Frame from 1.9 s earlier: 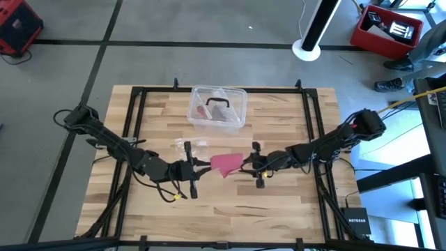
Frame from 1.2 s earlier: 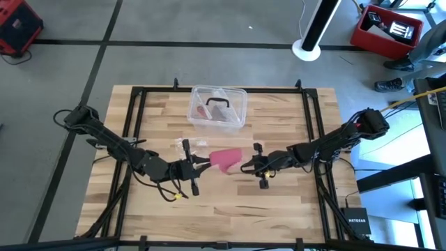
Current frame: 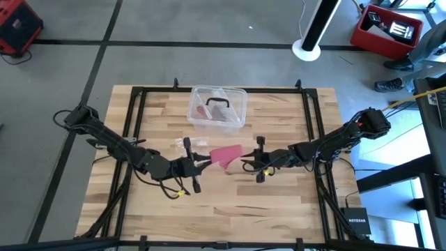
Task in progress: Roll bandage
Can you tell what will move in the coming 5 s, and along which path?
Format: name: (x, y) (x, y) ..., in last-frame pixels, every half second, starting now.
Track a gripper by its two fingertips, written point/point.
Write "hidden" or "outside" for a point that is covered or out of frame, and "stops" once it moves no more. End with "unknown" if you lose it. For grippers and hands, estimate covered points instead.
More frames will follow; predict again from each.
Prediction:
pink bandage: (226, 156) (226, 154) (226, 155) (226, 155) (226, 151) (225, 143) (227, 144) (224, 147) (222, 149) (226, 156) (228, 155)
robot's left gripper: (217, 158)/(217, 159) (217, 157)/(218, 157) (217, 157)/(217, 158) (217, 157)/(218, 158) (217, 157)/(218, 158) (211, 140)/(211, 141) (214, 143)/(214, 144) (214, 150)/(214, 151) (214, 152)/(214, 152) (216, 159)/(216, 160) (217, 157)/(217, 158)
robot's right gripper: (241, 160)/(241, 157) (241, 162)/(241, 162) (242, 157)/(243, 152) (238, 157)/(239, 150) (238, 159)/(238, 155) (239, 162)/(239, 161) (240, 166)/(240, 166) (236, 166)/(236, 164) (249, 162)/(249, 151) (242, 165)/(242, 154) (235, 170)/(235, 159)

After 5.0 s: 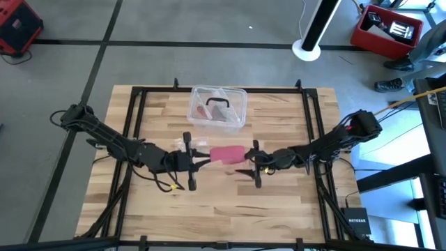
pink bandage: (228, 155) (228, 156) (228, 158) (227, 164) (226, 171) (224, 161) (224, 160) (223, 158) stops
robot's left gripper: (217, 157)/(217, 158) (217, 157)/(217, 158) (217, 158)/(217, 158) (217, 159)/(217, 160) (210, 192)/(210, 193) (210, 178)/(210, 178) (211, 162)/(211, 163) stops
robot's right gripper: (235, 170)/(235, 159) (234, 168)/(234, 160) (235, 163)/(235, 155) (229, 161)/(230, 156) (228, 131)/(228, 131) (226, 131)/(226, 131) (224, 150)/(225, 141) (232, 161)/(231, 146) (232, 170)/(232, 157) (230, 170)/(230, 157) (224, 169)/(224, 160)

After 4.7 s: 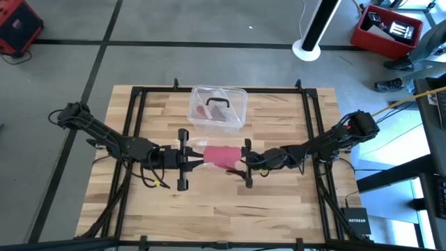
pink bandage: (223, 157) (222, 155) (222, 154) (225, 155) (230, 157) (232, 155) (229, 157) (226, 158) (226, 159) stops
robot's left gripper: (212, 159)/(212, 160) (212, 160)/(212, 160) (208, 138)/(208, 138) (210, 131)/(210, 132) (216, 146)/(216, 146) (219, 179)/(219, 179) (214, 194)/(214, 194) (215, 162)/(216, 162) (215, 165)/(215, 165) stops
robot's right gripper: (226, 171)/(226, 158) (224, 166)/(224, 165) (230, 183)/(230, 183) (234, 189)/(234, 189) (237, 175)/(237, 174) (234, 126)/(234, 126) (226, 136)/(226, 136) (226, 154)/(226, 153) (225, 148)/(226, 135) (242, 157)/(241, 143) (235, 169)/(233, 159)

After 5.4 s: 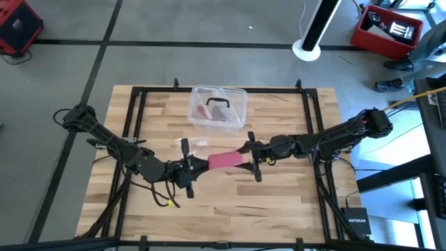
pink bandage: (225, 160) (226, 158) (227, 149) (231, 153) (230, 149) (230, 152) (230, 160) (229, 166) (228, 173) (228, 173) (229, 168)
robot's left gripper: (215, 164)/(215, 165) (216, 162)/(216, 162) (218, 144)/(218, 144) (219, 146)/(219, 146) (220, 156)/(220, 156) (220, 160)/(220, 160) (220, 161)/(219, 161) (218, 161)/(218, 162) (217, 171)/(217, 171) stops
robot's right gripper: (232, 165)/(231, 155) (227, 161)/(227, 160) (233, 173)/(233, 173) (239, 176)/(239, 176) (232, 140)/(232, 140) (229, 139)/(230, 137) (232, 144)/(233, 133) (226, 152)/(226, 138) (216, 161)/(215, 149) (222, 172)/(219, 162) (238, 155)/(238, 144)

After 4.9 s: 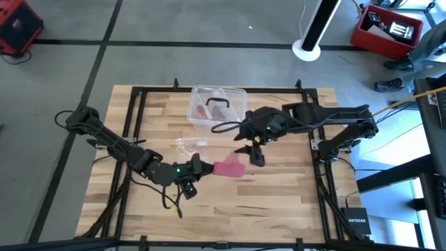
pink bandage: (229, 167) (228, 169) (230, 165) (233, 160) (236, 155) (236, 154) (237, 157) (238, 160) (237, 161) (237, 166) (237, 167)
robot's left gripper: (217, 169)/(217, 169) (218, 170)/(218, 170) (219, 166)/(219, 166) (223, 155)/(223, 155) (225, 157)/(225, 157) (226, 156)/(226, 157) (226, 148)/(226, 148) (228, 147)/(228, 147) (226, 169)/(226, 169) stops
robot's right gripper: (235, 152)/(235, 141) (235, 143)/(236, 131) (255, 159)/(256, 147) (249, 159)/(250, 148) (241, 163)/(240, 153) (237, 160)/(237, 157) (242, 179)/(242, 179) (241, 186)/(241, 186) (237, 148)/(237, 147) (234, 157)/(234, 155) (235, 160)/(235, 145)

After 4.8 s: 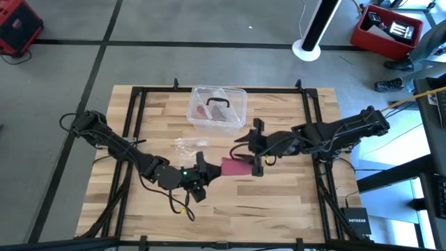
pink bandage: (237, 167) (238, 167) (237, 167) (236, 167) (236, 167) (236, 166) (240, 164) (246, 163) (249, 169) (254, 171) (256, 175)
clear plastic wrapper: (192, 151) (192, 151) (192, 151) (192, 151) (192, 151) (192, 151) (192, 151) (192, 151) (192, 151) (192, 153) (207, 171)
robot's left gripper: (226, 170)/(226, 170) (226, 170)/(226, 170) (226, 169)/(226, 169) (227, 168)/(227, 168) (227, 168)/(227, 168) (226, 167)/(226, 168) (226, 167)/(226, 168) (218, 162)/(219, 170) (199, 163)/(201, 169) (191, 161)/(194, 166) (208, 185)/(209, 191)
robot's right gripper: (234, 154)/(235, 142) (237, 155)/(238, 140) (239, 175)/(236, 159) (231, 180)/(228, 165) (232, 178)/(229, 167) (242, 177)/(239, 162) (240, 169)/(239, 164) (254, 166)/(253, 161) (254, 175)/(254, 169) (263, 177)/(264, 165) (227, 178)/(229, 163)

